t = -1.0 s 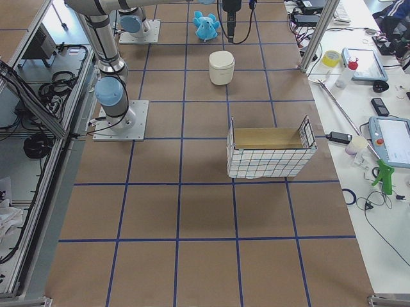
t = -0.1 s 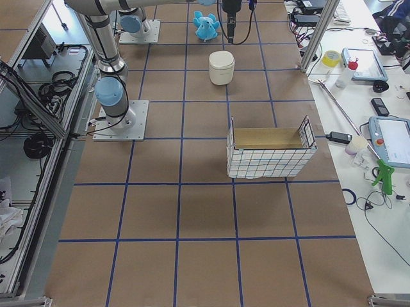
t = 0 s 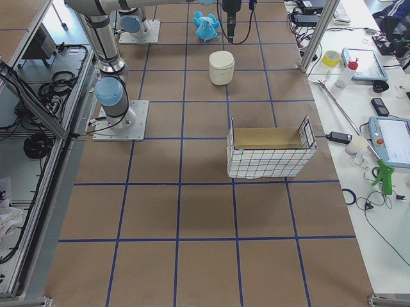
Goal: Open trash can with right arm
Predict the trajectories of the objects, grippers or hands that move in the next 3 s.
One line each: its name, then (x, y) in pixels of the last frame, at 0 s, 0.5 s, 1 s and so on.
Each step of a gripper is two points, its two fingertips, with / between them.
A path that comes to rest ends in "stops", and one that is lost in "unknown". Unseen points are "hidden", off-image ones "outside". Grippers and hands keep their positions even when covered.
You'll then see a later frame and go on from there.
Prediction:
black robot gripper: (230, 42)/(231, 42) (227, 39)/(228, 39) (224, 48)/(226, 48) (222, 57)/(223, 57) (222, 59)/(223, 59) (227, 50)/(229, 50) (231, 44)/(233, 44)

